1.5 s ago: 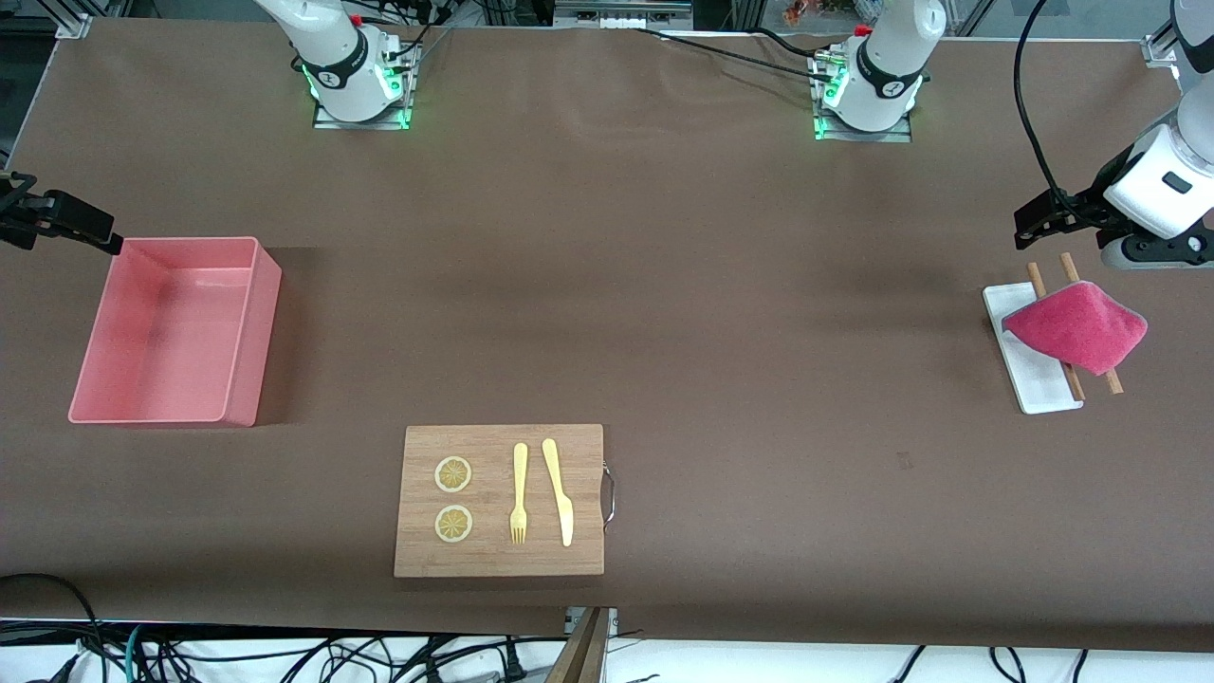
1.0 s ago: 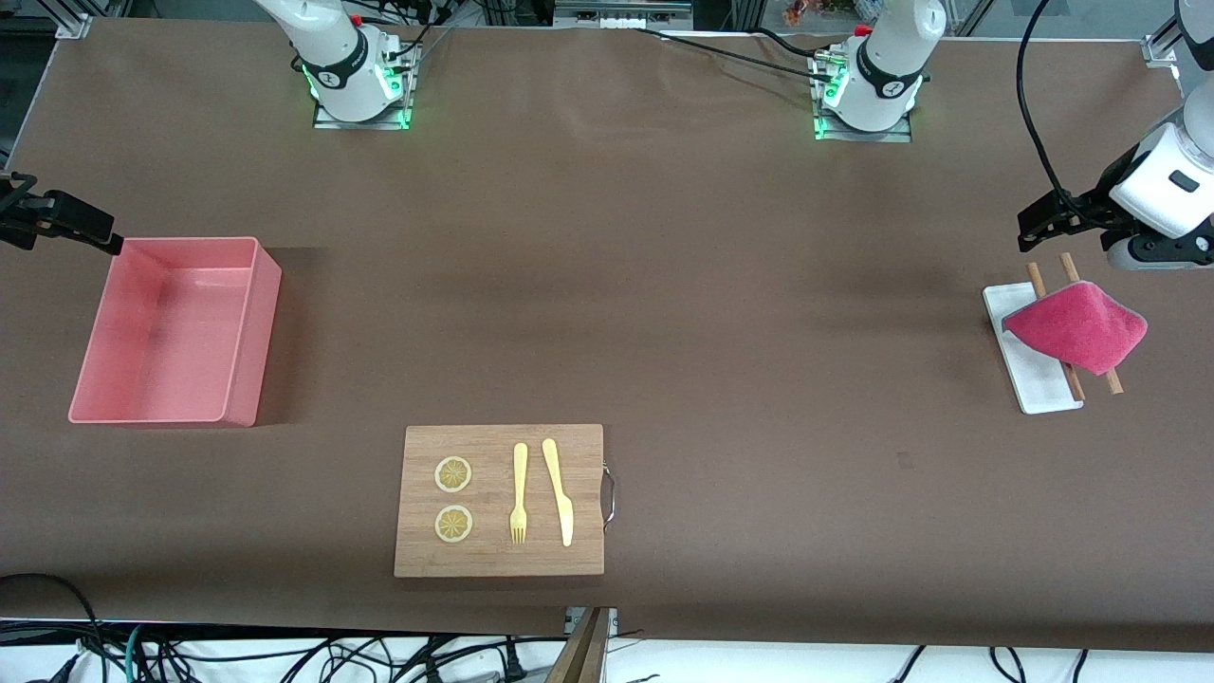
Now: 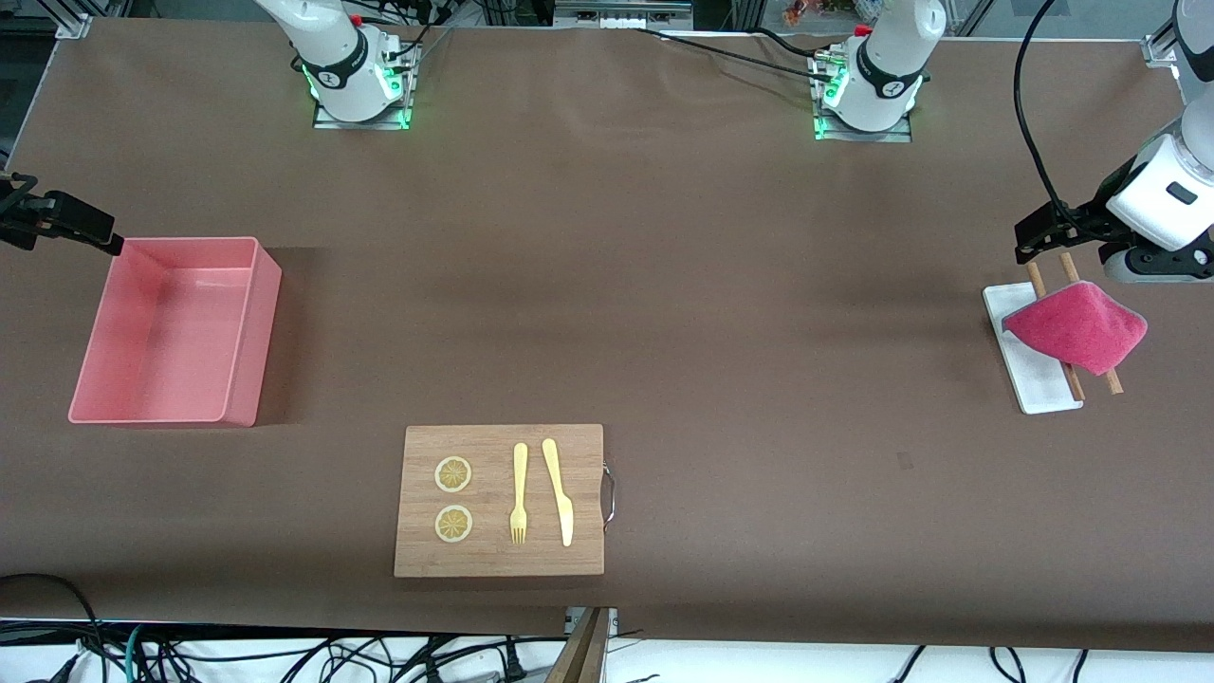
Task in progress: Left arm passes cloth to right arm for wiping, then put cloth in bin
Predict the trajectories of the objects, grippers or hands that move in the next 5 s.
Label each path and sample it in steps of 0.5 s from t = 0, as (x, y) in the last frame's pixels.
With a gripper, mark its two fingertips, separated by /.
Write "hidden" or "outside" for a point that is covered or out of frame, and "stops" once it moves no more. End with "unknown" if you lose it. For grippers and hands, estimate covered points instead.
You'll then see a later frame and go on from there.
robot's left gripper: (1021, 257)/(1098, 256) (1020, 256)/(1097, 256) (1019, 255)/(1096, 254) (1025, 259)/(1102, 258) (1070, 270)/(1144, 261) (1101, 278)/(1171, 265) (1108, 302)/(1177, 291) (1099, 330)/(1162, 320) (1092, 349)/(1151, 342) (1103, 350)/(1131, 347) (1116, 349)/(1118, 349)

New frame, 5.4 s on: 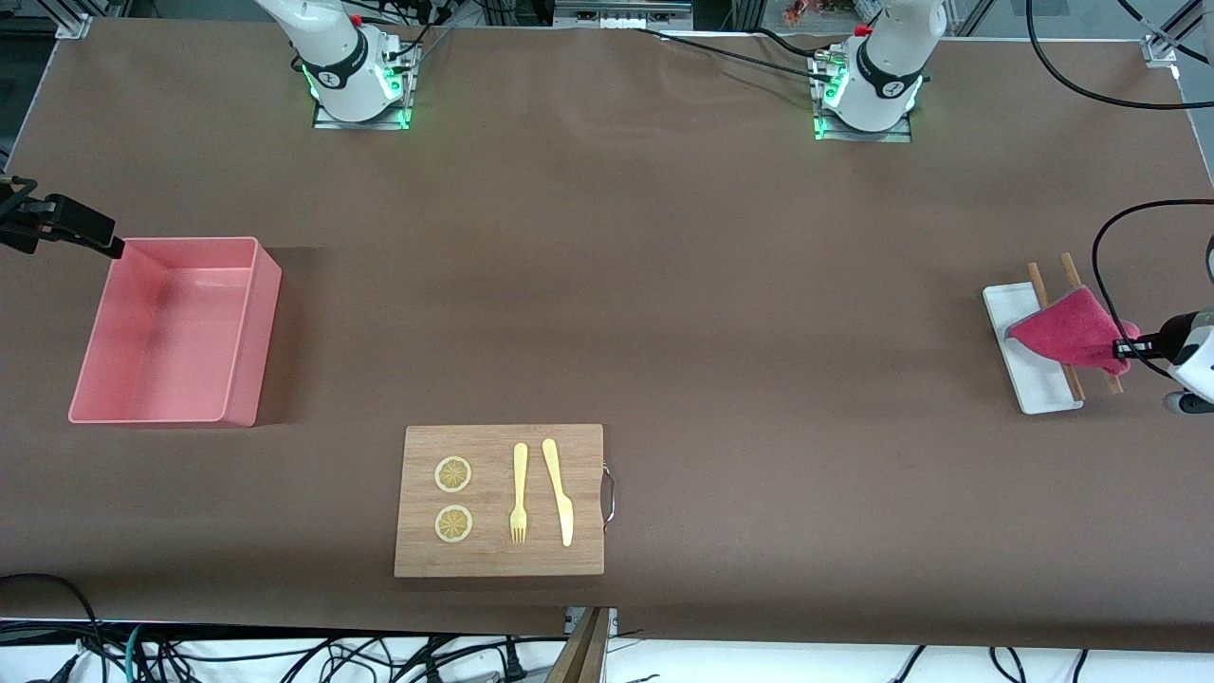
pink cloth: (1077, 332) (1101, 325) (991, 319) (782, 290) (633, 285) (504, 287) (449, 290) (452, 294) (456, 297) (461, 298) (467, 298)
robot's left gripper: (1119, 351)/(1121, 351) (1145, 338)/(1147, 338) (1028, 329)/(1030, 329) (807, 299)/(809, 299) (611, 295)/(612, 294) (485, 290)/(486, 289) (463, 299)/(464, 298) (465, 302)/(466, 301) stops
robot's right gripper: (38, 246)/(117, 251) (62, 255)/(137, 258) (82, 261)/(154, 263) (142, 292)/(208, 293) (226, 317)/(282, 329) (305, 320)/(354, 343) (341, 310)/(381, 345) (398, 287)/(427, 332) (421, 286)/(442, 337) (443, 281)/(459, 333) (469, 289)/(475, 315)

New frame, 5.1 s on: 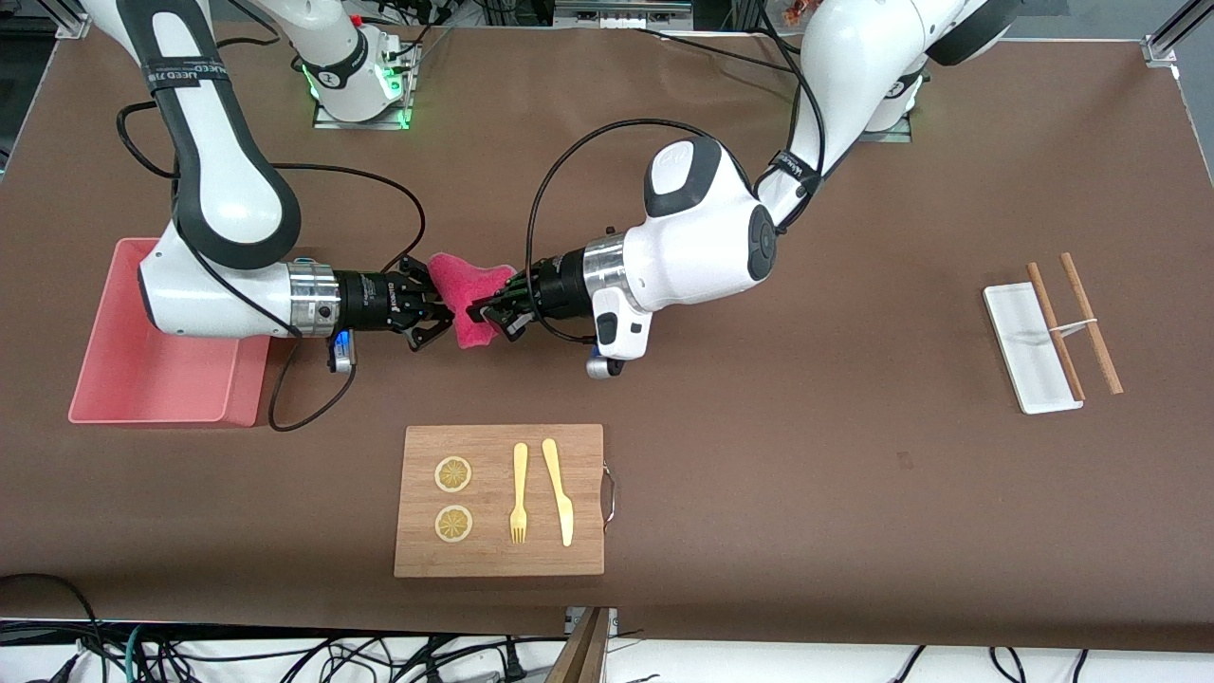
pink cloth: (468, 298) (470, 296) (447, 316) (442, 305) (458, 300) (476, 308) (475, 314) (439, 323) (384, 334) (344, 343) (390, 341)
robot's left gripper: (470, 311)/(472, 308) (470, 312)/(473, 309) (467, 317)/(476, 304) (516, 359)/(547, 314) (621, 362)/(662, 321) (764, 327)/(813, 290) (920, 279)/(982, 257) (963, 248)/(1029, 235) (974, 263)/(1040, 251) (973, 263)/(1043, 253) (985, 264)/(1055, 255)
robot's right gripper: (474, 295)/(477, 310) (483, 299)/(483, 300) (443, 303)/(443, 304) (421, 296)/(422, 297) (456, 278)/(457, 279) (467, 295)/(468, 295) (460, 312)/(460, 312) (396, 331)/(397, 331) (320, 335)/(321, 335) (313, 344)/(314, 344) (389, 342)/(390, 342)

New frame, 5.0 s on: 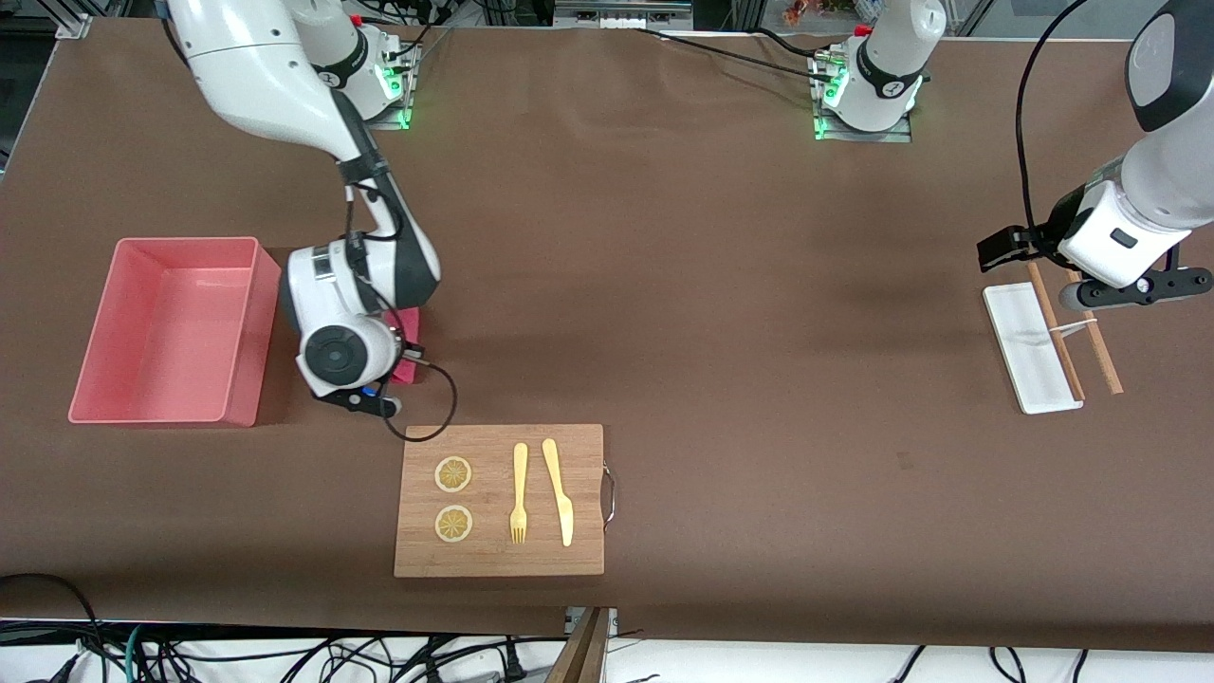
pink cloth: (389, 341) (454, 329) (499, 319) (483, 323) (426, 331) (362, 339) (299, 328) (210, 294) (185, 293) (178, 300) (193, 304)
robot's left gripper: (985, 264)/(1055, 255) (985, 266)/(1055, 258) (994, 270)/(1066, 264) (1006, 274)/(1079, 267) stops
robot's right gripper: (388, 342)/(389, 342) (460, 334)/(461, 335) (517, 321)/(518, 321) (464, 329)/(465, 329) (384, 336)/(385, 337) (307, 343)/(308, 343) (262, 307)/(263, 307) (142, 267)/(144, 267) (54, 249)/(56, 249) (96, 275)/(97, 275) (142, 295)/(145, 295)

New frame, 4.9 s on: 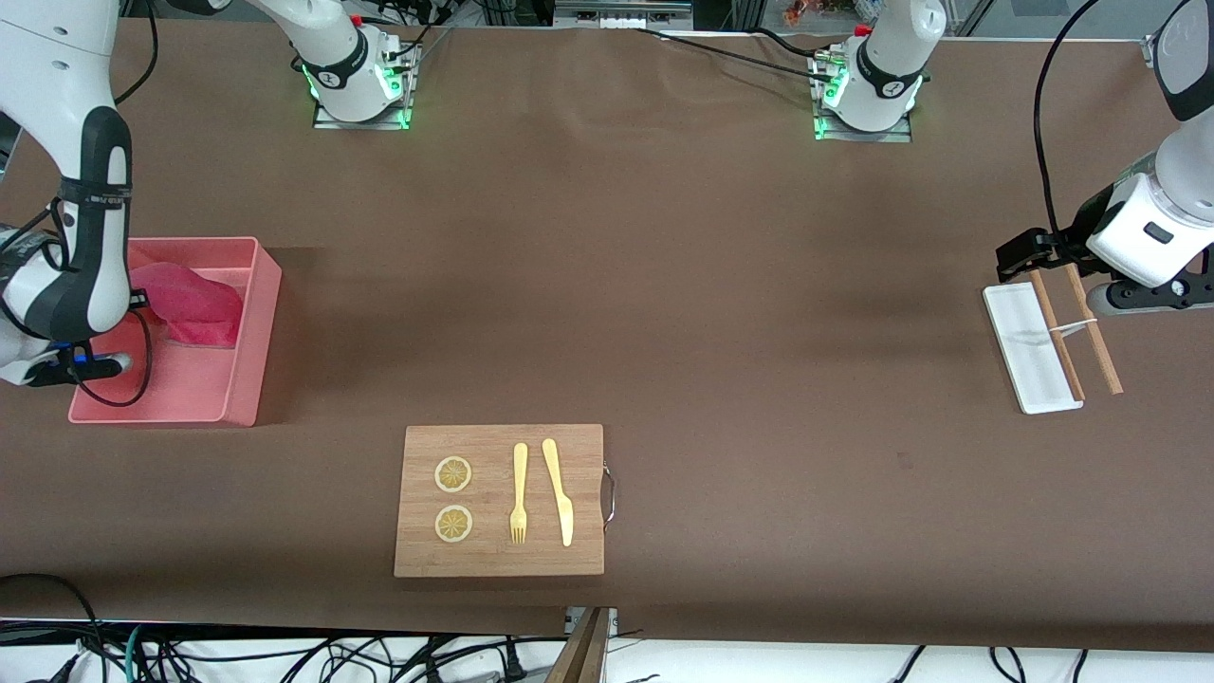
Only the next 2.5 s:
robot's right gripper: (137, 292)/(138, 292) (122, 309)/(159, 305) (84, 313)/(146, 303) (49, 275)/(115, 264) (42, 212)/(118, 199) (6, 206)/(87, 196)

